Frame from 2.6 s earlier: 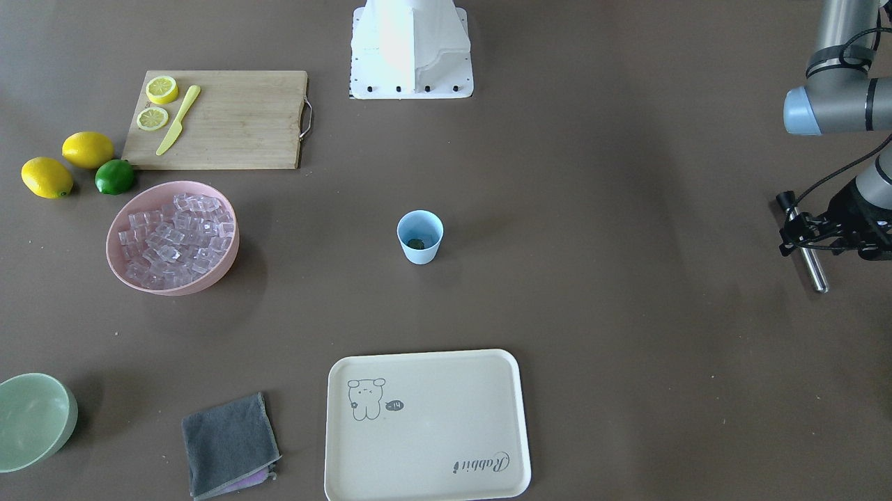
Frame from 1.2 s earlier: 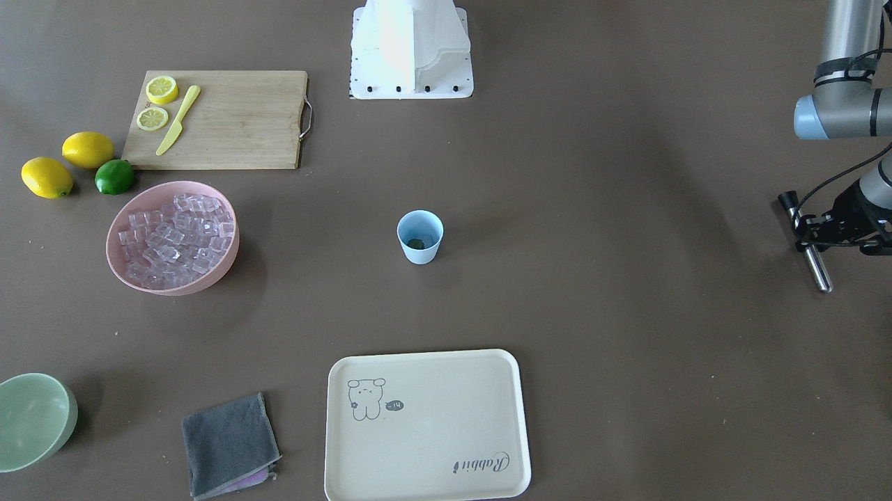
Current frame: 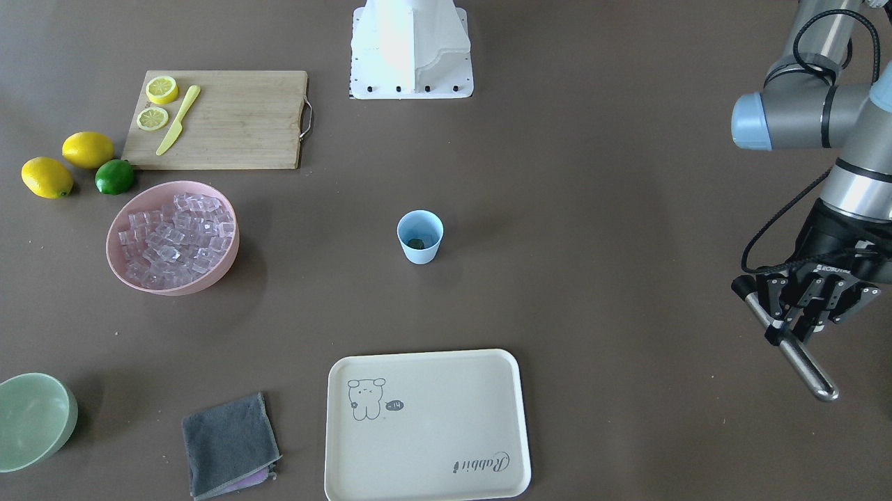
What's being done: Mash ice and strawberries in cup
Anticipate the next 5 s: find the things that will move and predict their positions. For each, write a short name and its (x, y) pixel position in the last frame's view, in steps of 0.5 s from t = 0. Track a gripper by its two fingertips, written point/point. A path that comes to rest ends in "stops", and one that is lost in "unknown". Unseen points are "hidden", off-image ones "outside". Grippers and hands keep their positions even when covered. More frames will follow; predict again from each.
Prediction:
steel muddler with black tip: (786, 338) (672, 298) (558, 258) (445, 218) (437, 221) (429, 224) (424, 225) (423, 225) (421, 225) (532, 237) (667, 251)
robot's left gripper: (791, 344)/(771, 342) (612, 321)/(590, 318) (508, 269)/(486, 268) (455, 226)/(435, 225) (439, 224)/(420, 224) (435, 227)/(417, 227) (431, 223)/(413, 223) (431, 227)/(412, 227) (434, 231)/(416, 231) (448, 227)/(427, 223) (641, 278)/(625, 277)

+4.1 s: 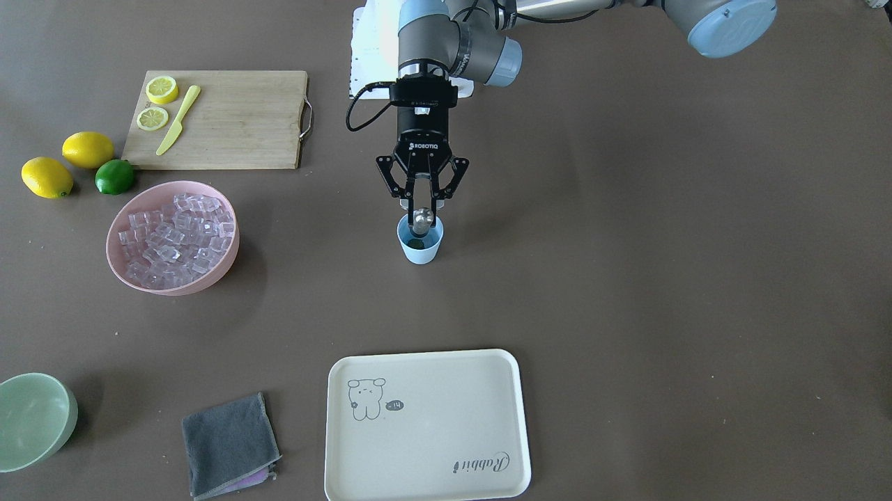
steel muddler with black tip: (421, 225) (556, 239) (692, 253) (793, 259) (801, 245) (806, 238) (804, 240) stops
robot's left gripper: (431, 226)/(412, 226) (467, 238)/(446, 234) (683, 279)/(667, 278) (805, 265)/(790, 265) (817, 249)/(803, 248) (817, 243)/(797, 242) (873, 241)/(828, 238) outside outside outside outside

